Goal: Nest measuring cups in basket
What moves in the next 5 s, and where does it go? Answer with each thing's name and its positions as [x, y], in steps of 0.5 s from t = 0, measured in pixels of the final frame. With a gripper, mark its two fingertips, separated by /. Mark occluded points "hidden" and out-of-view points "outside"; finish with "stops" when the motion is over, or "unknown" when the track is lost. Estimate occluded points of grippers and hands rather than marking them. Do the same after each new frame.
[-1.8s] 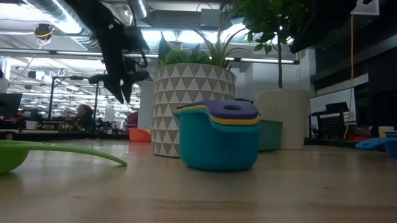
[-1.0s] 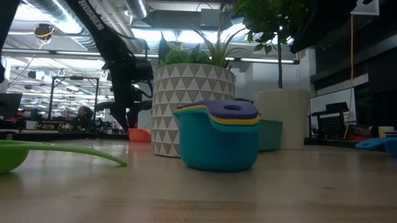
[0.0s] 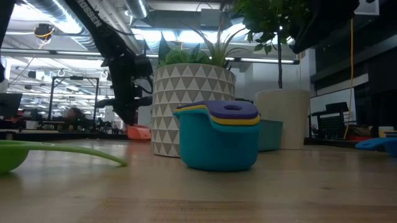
orange measuring cup: [139, 133] [144, 81] [147, 25] hidden hidden [224, 22] [210, 56] [212, 63] [214, 70] [214, 77] [213, 84]
teal measuring cup: [218, 141] [218, 141] [218, 141] [218, 141] [218, 141] [218, 141] [218, 141] [214, 141] [210, 141] stops
yellow measuring cup: [218, 128] [218, 128] [218, 128] [218, 128] [218, 128] [218, 128] [218, 128] [214, 128] [210, 128] stops
purple measuring cup: [220, 120] [220, 120] [220, 120] [220, 120] [220, 120] [220, 120] [220, 120] [216, 119] [211, 119] stops
left gripper: [130, 126]/[133, 126] [133, 77]/[136, 77] [135, 25]/[138, 24] outside outside [201, 48]/[206, 40] [185, 77]/[190, 69] [187, 85]/[192, 78] [188, 93]/[194, 87] [189, 99]/[196, 90] [188, 100]/[199, 87]
right gripper: [292, 50]/[295, 53] [292, 50]/[295, 53] [292, 50]/[295, 53] [292, 50]/[295, 53] [292, 50]/[295, 53] [292, 50]/[295, 53] [292, 50]/[295, 53] [292, 51]/[297, 62] [292, 51]/[299, 71] [291, 51]/[300, 75] [291, 50]/[301, 72]

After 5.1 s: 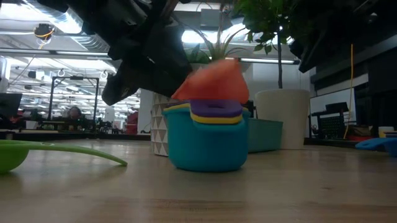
orange measuring cup: [212, 85] [208, 109] stops
left gripper: [187, 100]/[199, 86] [195, 86]/[205, 72] [192, 72]/[200, 55] [193, 73]/[201, 56] stops
right gripper: [291, 50]/[301, 71] [291, 50]/[303, 71] [319, 60]/[345, 75] [354, 70]/[378, 79] [368, 97]/[392, 101] [374, 128]/[396, 129] [374, 133]/[396, 134] [377, 133]/[396, 135] [383, 135]/[396, 138] [388, 136]/[396, 140] [395, 139]/[396, 143]

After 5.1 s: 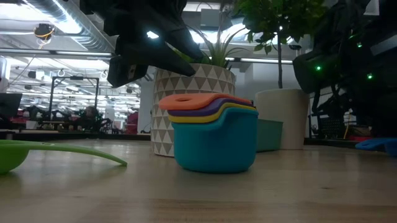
blue measuring cup: [386, 147] [386, 147] [381, 144] [346, 89] [294, 52] [253, 42] [239, 56] [234, 60] [228, 63] [227, 64] [223, 77]
left gripper: [195, 74]/[203, 58] [195, 74]/[203, 58] [183, 59]/[190, 37] [141, 26]/[160, 6] [135, 22]/[154, 0] [141, 26]/[156, 0] [144, 28]/[157, 1] stops
right gripper: [396, 140]/[396, 143] [396, 140]/[396, 143] [382, 134]/[387, 136] [339, 80]/[344, 83] [290, 45]/[296, 49] [252, 36]/[259, 41] [238, 51]/[245, 56] [232, 56]/[240, 62] [226, 59]/[233, 65] [223, 60]/[233, 66] [215, 64]/[232, 70]

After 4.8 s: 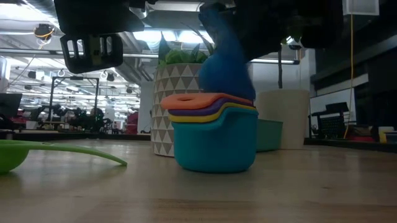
blue measuring cup: [227, 66] [216, 93] [212, 102] stops
left gripper: [144, 28]/[157, 1] [148, 31]/[157, 2] [152, 33]/[159, 3] [153, 34]/[159, 4] [157, 37]/[161, 7] [165, 42]/[168, 14] [165, 42]/[168, 14] [165, 42]/[168, 14] [165, 42]/[168, 14] [166, 42]/[170, 15] [168, 43]/[172, 16]
right gripper: [220, 61]/[233, 67] [209, 68]/[230, 73] [226, 43]/[249, 43] outside [262, 30]/[270, 32] [240, 53]/[250, 51] [222, 79]/[234, 81] [216, 99]/[230, 103] [214, 108]/[227, 111] [212, 115]/[224, 119] [209, 121]/[220, 124]

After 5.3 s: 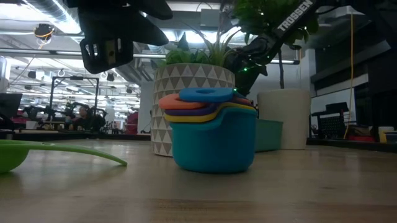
red measuring cup: hidden hidden hidden hidden hidden hidden [218, 75] [230, 52] [260, 50] [297, 71] [335, 92]
left gripper: [168, 43]/[172, 16] [168, 43]/[172, 16] [168, 43]/[172, 16] [168, 43]/[172, 16] [168, 43]/[172, 16] [168, 43]/[172, 16] [168, 43]/[172, 16] [174, 46]/[178, 22] [178, 48]/[184, 26] [180, 48]/[185, 26] [181, 49]/[187, 27]
right gripper: [208, 124]/[219, 126] [208, 129]/[219, 131] [210, 135]/[218, 137] [211, 135]/[217, 137] [211, 128]/[214, 129] [209, 111]/[213, 112] [210, 84]/[214, 86] [217, 46]/[221, 48] [244, 43]/[248, 46] [281, 67]/[285, 71] [319, 92]/[323, 96]

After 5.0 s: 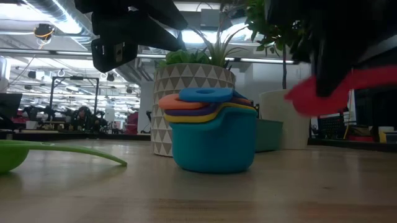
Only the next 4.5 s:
red measuring cup: [335, 92] [332, 114] [328, 137] [325, 150] stops
right gripper: [319, 92]/[323, 96] [312, 111]/[316, 116] [306, 131]/[308, 136] [297, 122]/[300, 126] [291, 91]/[297, 93] [297, 115]/[304, 117] [293, 122]/[301, 124] [290, 125]/[299, 126] [291, 134]/[300, 136] [293, 142]/[303, 144]

